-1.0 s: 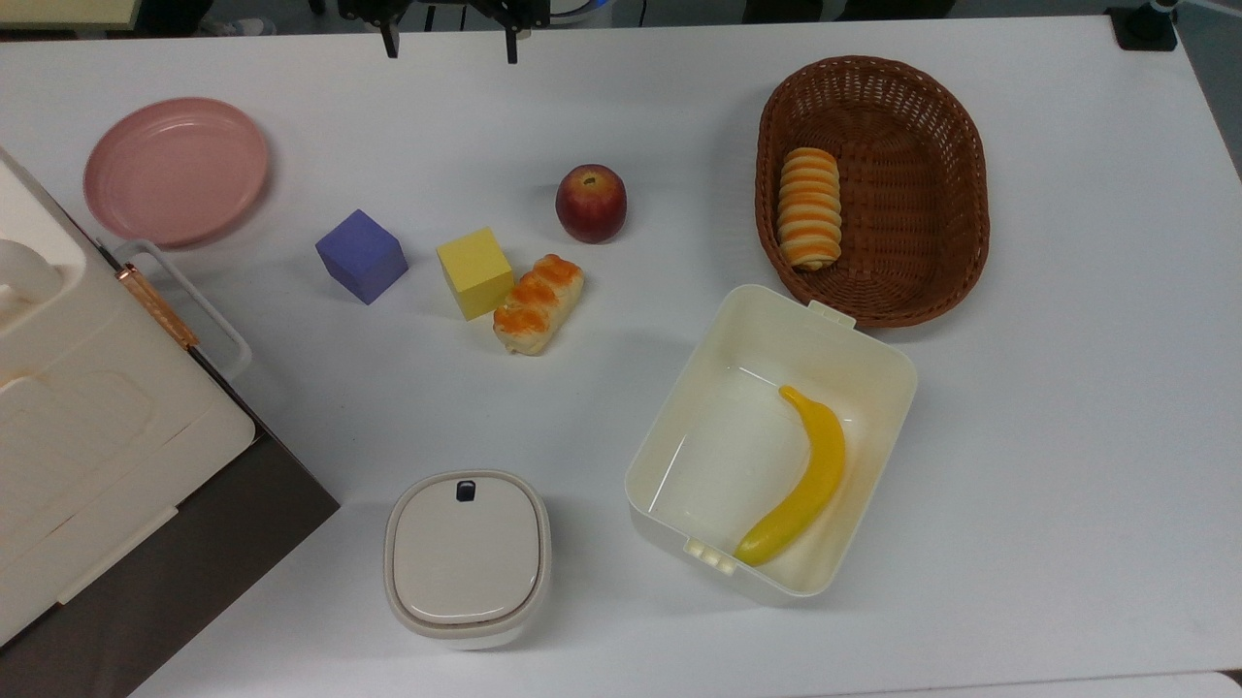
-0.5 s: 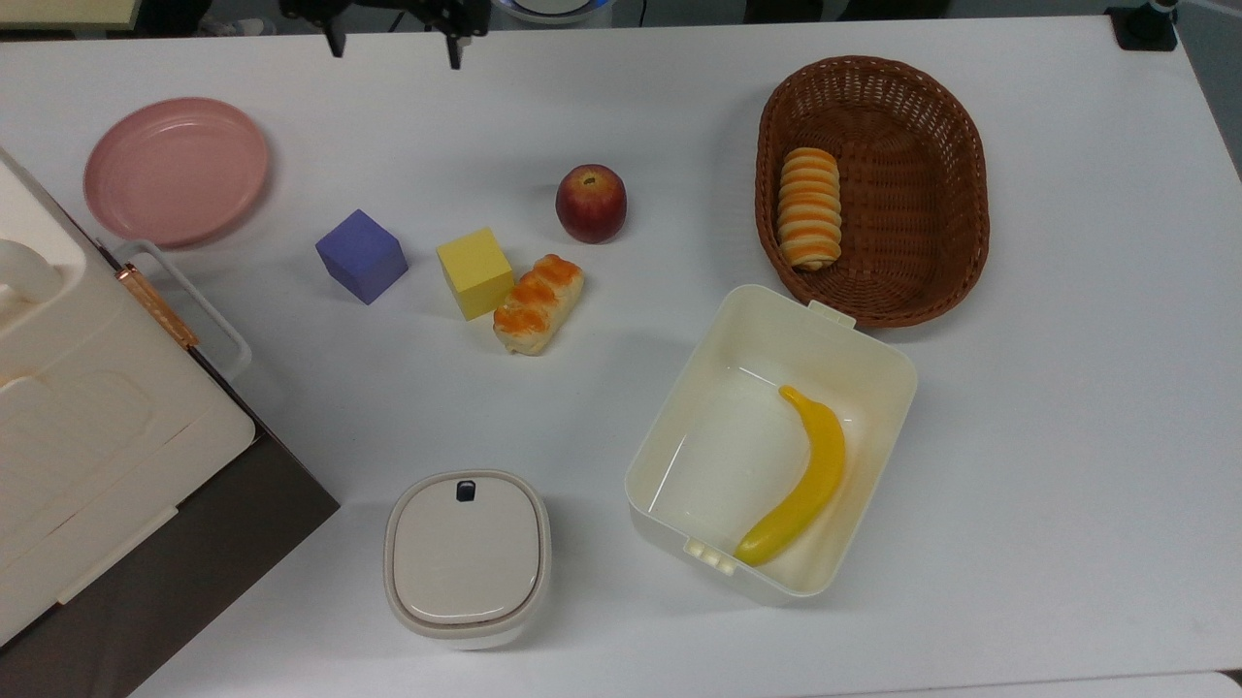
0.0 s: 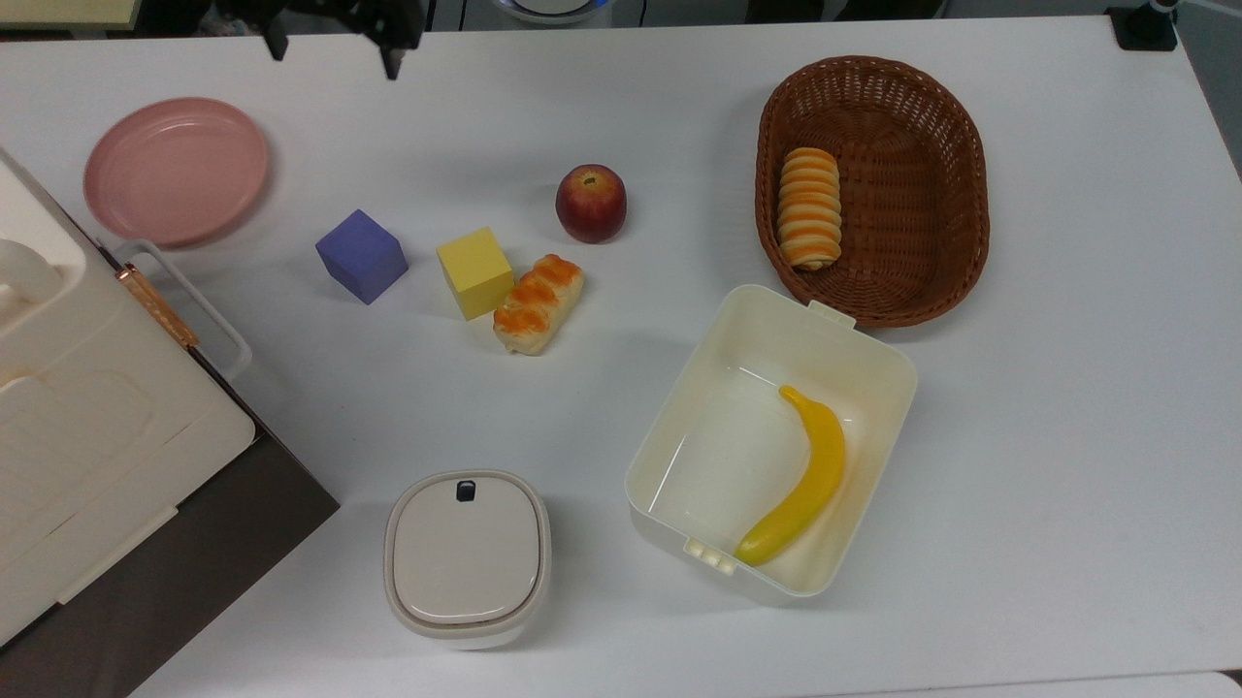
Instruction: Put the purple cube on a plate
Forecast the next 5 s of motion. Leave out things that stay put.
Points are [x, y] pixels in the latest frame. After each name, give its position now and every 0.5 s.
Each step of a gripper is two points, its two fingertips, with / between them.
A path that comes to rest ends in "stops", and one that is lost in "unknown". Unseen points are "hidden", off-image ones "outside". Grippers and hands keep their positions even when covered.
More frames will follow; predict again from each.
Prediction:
purple cube: [361, 256] [361, 256] [361, 256] [362, 258] [354, 261] [323, 249] [232, 190] [171, 152] [192, 171] stops
gripper: [287, 52]/[391, 71] [251, 115]/[337, 150] [294, 193]/[357, 242] [335, 240]/[394, 286] [352, 261]/[388, 290] [309, 248]/[353, 268] [215, 199]/[266, 202] [153, 159]/[204, 158] [140, 159]/[219, 156] [127, 149]/[211, 151] [266, 198]/[356, 213]

